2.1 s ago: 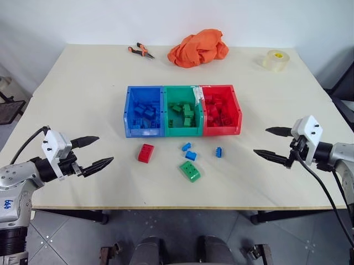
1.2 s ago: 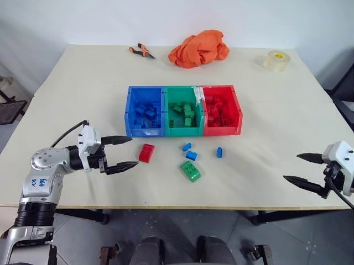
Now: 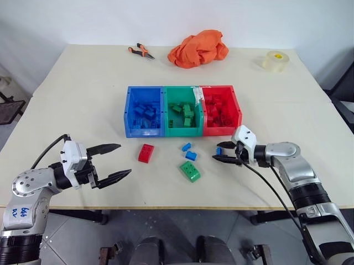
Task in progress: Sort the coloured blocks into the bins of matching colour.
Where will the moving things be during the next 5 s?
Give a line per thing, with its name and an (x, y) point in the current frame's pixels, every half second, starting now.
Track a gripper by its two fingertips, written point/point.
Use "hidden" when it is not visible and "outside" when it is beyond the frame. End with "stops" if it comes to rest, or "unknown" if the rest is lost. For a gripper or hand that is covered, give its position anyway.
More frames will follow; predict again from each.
small narrow blue block: (219, 152) (221, 139) (166, 105) (142, 113) (144, 113) (143, 113) (148, 112) (147, 112) (146, 113) (143, 113) (147, 112)
curved green block: (190, 171) (189, 171) (187, 172) (187, 172) (188, 172) (187, 172) (190, 171) (189, 165) (189, 158) (182, 122) (176, 116)
left gripper: (121, 145)/(132, 170) (123, 143)/(133, 167) (124, 137)/(135, 162) (126, 138)/(136, 163) (127, 138)/(137, 163) (124, 142)/(133, 168) (128, 147)/(136, 174) (128, 146)/(136, 173) (127, 145)/(136, 171) (129, 143)/(138, 168) (129, 140)/(139, 166)
right gripper: (216, 145)/(212, 156) (219, 135)/(213, 144) (165, 96)/(157, 107) (161, 107)/(152, 124) (208, 134)/(203, 157) (231, 157)/(227, 181) (193, 159)/(185, 180) (191, 157)/(184, 173) (192, 155)/(186, 165) (190, 104)/(179, 117) (208, 114)/(199, 135)

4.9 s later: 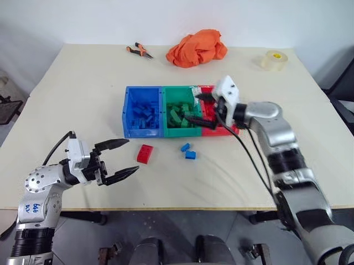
small narrow blue block: (146, 113) (148, 112) (148, 112) (146, 112) (141, 113) hidden (141, 113) (144, 113) (147, 112) (151, 112) (154, 112)
wide blue block: (190, 155) (191, 155) (191, 155) (189, 149) (180, 120) (132, 113) (132, 112) (135, 112) (139, 111) (142, 110) (145, 110)
small slim blue block: (185, 147) (186, 147) (186, 147) (184, 149) (179, 149) (178, 150) (179, 150) (181, 149) (184, 149) (187, 149) (189, 149)
left gripper: (129, 140)/(139, 167) (129, 141)/(138, 167) (125, 147)/(133, 173) (114, 155)/(122, 181) (117, 151)/(126, 178) (121, 153)/(131, 181) (122, 153)/(132, 181) (140, 148)/(152, 173) (159, 142)/(171, 166) (177, 140)/(189, 162) (185, 141)/(196, 158)
right gripper: (195, 96)/(184, 116) (225, 146)/(220, 168) (203, 143)/(198, 163) (187, 143)/(183, 156) (179, 115)/(174, 125) (136, 101)/(129, 114) (158, 100)/(151, 125) (187, 114)/(181, 139) (216, 128)/(211, 153) (242, 140)/(238, 165) (250, 144)/(242, 168)

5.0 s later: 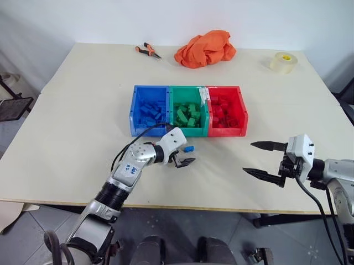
small slim blue block: (189, 149) (188, 149) (175, 141) (161, 131) (148, 123) (150, 122) (151, 122) (151, 122) (152, 122) hidden hidden
curved red block: hidden hidden hidden hidden (148, 153) (150, 152) (153, 151) (155, 150) (170, 142) (190, 131) (211, 121)
left gripper: (185, 141)/(196, 158) (188, 144)/(194, 152) (173, 136)/(181, 146) (157, 124)/(168, 138) (134, 129)/(152, 147) (102, 159)/(116, 179) (122, 154)/(133, 169) (141, 148)/(151, 159) (167, 135)/(175, 145) (187, 113)/(198, 128) (207, 91)/(221, 110)
right gripper: (250, 144)/(242, 168) (252, 144)/(242, 167) (250, 140)/(242, 164) (248, 138)/(241, 162) (246, 135)/(239, 160) (246, 135)/(241, 158) (246, 136)/(241, 160) (247, 137)/(241, 161) (250, 137)/(243, 161) (256, 135)/(246, 158) (262, 133)/(249, 155)

